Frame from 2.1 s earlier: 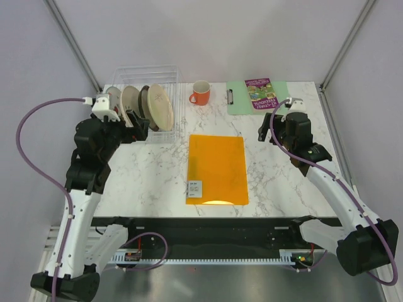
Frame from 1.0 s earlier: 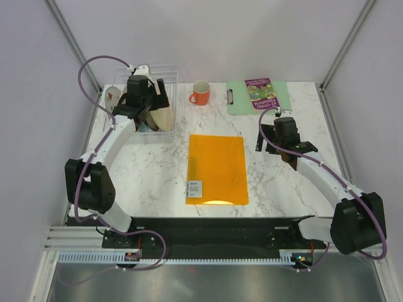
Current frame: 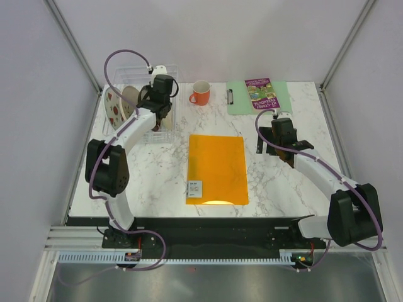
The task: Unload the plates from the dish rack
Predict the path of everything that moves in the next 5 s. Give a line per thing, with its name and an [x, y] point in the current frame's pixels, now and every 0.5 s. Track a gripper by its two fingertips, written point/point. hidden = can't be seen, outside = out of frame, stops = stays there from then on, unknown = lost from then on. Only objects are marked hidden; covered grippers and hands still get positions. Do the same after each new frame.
cream and green plate: [162, 108] hidden hidden [203, 107] [234, 131] [241, 132] [245, 131] [263, 130] [276, 143] [274, 149] [273, 150]
robot's left gripper: [157, 99]/[159, 98] [164, 93]/[166, 93] [159, 79]/[161, 79] [191, 103]/[193, 103] [220, 123]/[221, 123] [227, 121]/[228, 121] [227, 121]/[227, 120] [217, 129]/[229, 127] [173, 118]/[193, 119] [159, 125]/[180, 124] [147, 122]/[169, 120]
robot's right gripper: [261, 147]/[281, 148] [261, 147]/[282, 148] [262, 141]/[283, 143] [255, 122]/[273, 126] [263, 131]/[276, 138] [259, 137]/[269, 142] [262, 138]/[262, 138] [284, 135]/[284, 135] [292, 150]/[292, 150] [287, 153]/[291, 159] [297, 154]/[306, 163]

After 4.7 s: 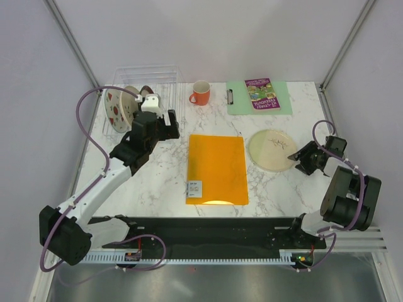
dark red rimmed plate: [150, 108] [150, 108] [150, 108] [153, 108] [154, 107] hidden [164, 99] [192, 122] [217, 144] [239, 139] [267, 140]
robot's left gripper: [155, 124]/[177, 123] [140, 113]/[162, 111] [130, 103]/[150, 100] [144, 101]/[145, 101] [144, 100]/[147, 100] [132, 83]/[135, 83] [160, 102]/[163, 102] [192, 128]/[194, 127] [203, 136]/[204, 135] [189, 137]/[203, 134] [150, 133]/[169, 130]
robot's right gripper: [290, 157]/[296, 165] [293, 143]/[304, 150] [291, 143]/[302, 150] [290, 146]/[301, 153] [290, 146]/[302, 152] [289, 142]/[301, 149] [271, 138]/[281, 142] [248, 135]/[256, 137] [231, 142]/[235, 143] [252, 140]/[253, 140] [285, 143]/[286, 144]

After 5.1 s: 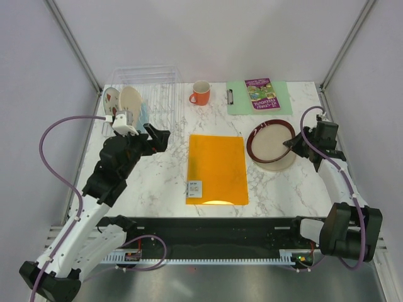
dark red rimmed plate: [271, 141] [274, 145] [271, 151] stops
cream and blue plate: [133, 109] [133, 109] [133, 109] [133, 109] [133, 109] [133, 109] [133, 109] [134, 108] [128, 102] [150, 108] [191, 135]
robot's left gripper: [149, 134]/[168, 131] [148, 140]/[168, 138] [149, 142]/[168, 139] [147, 143]/[167, 140] [140, 144]/[161, 139] [112, 119]/[133, 112] [116, 105]/[132, 101] [126, 99]/[126, 99] [121, 97]/[121, 97] [121, 91]/[122, 91] [169, 128]/[169, 128]
robot's right gripper: [287, 144]/[288, 145] [289, 150]/[290, 151] [284, 154]/[290, 160] [287, 153]/[295, 160] [288, 145]/[296, 152] [286, 141]/[295, 147] [284, 141]/[293, 147] [284, 141]/[292, 147] [279, 142]/[288, 147] [272, 140]/[282, 144] [246, 137]/[254, 139]

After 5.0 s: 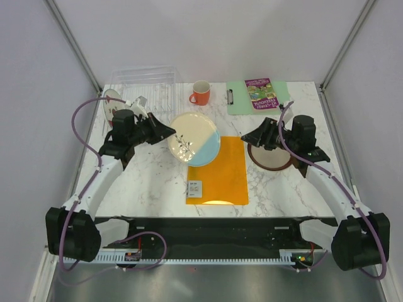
cream and blue plate: [194, 139] [205, 139] [227, 139] [260, 139] [271, 139] [272, 143] [271, 147] stops
robot's left gripper: [173, 130]/[173, 130] [191, 130]/[191, 130] [189, 136]/[195, 134] [161, 136]/[176, 134] [154, 139]/[171, 137] [155, 141]/[172, 139] [155, 143]/[172, 141] [147, 144]/[166, 142] [140, 143]/[161, 139] [106, 124]/[128, 116] [90, 111]/[111, 103]
robot's right gripper: [242, 138]/[250, 139] [227, 142]/[233, 143] [233, 142]/[234, 142] [279, 141]/[280, 142] [287, 144]/[288, 145] [280, 148]/[286, 154] [278, 156]/[287, 163] [282, 153]/[292, 160] [279, 155]/[289, 162] [293, 136]/[306, 144] [293, 136]/[306, 144]

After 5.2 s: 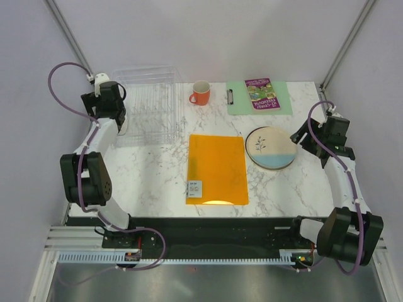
watermelon pattern plate: [115, 111] hidden [115, 111] hidden [152, 106] [199, 135] [214, 138] [218, 140] [218, 140] [224, 140] [262, 135]
robot's left gripper: [91, 111]/[110, 104] [106, 107]/[106, 107] [106, 108]/[106, 108] [89, 91]/[89, 91] [139, 106]/[139, 106] [180, 129]/[180, 129] [194, 136]/[194, 136] [198, 137]/[198, 136] [199, 136]/[199, 136] [196, 140]/[205, 138] [162, 145]/[176, 144]
robot's right gripper: [292, 137]/[305, 145] [290, 138]/[302, 145] [290, 136]/[303, 144] [291, 134]/[305, 141] [280, 130]/[292, 135] [252, 136]/[261, 138] [239, 138]/[247, 140] [237, 137]/[245, 140] [239, 139]/[241, 139] [243, 140]/[243, 140] [285, 140]/[285, 140]

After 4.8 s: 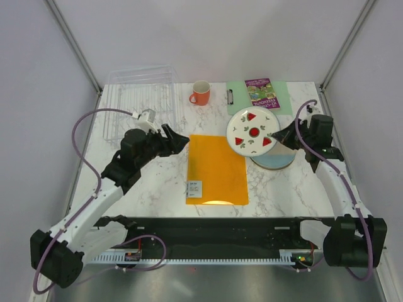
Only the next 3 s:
watermelon pattern plate: [253, 131] [267, 138] [269, 142] stops
robot's left gripper: [175, 140]/[188, 138] [157, 147]/[172, 146] [156, 148]/[172, 147] [155, 149]/[171, 147] [152, 151]/[172, 150] [141, 147]/[162, 146] [137, 147]/[159, 145]
robot's right gripper: [274, 135]/[274, 135] [290, 143]/[290, 143] [291, 145]/[292, 147] [287, 146]/[297, 153] [290, 137]/[308, 145] [290, 134]/[309, 140] [288, 138]/[307, 144]

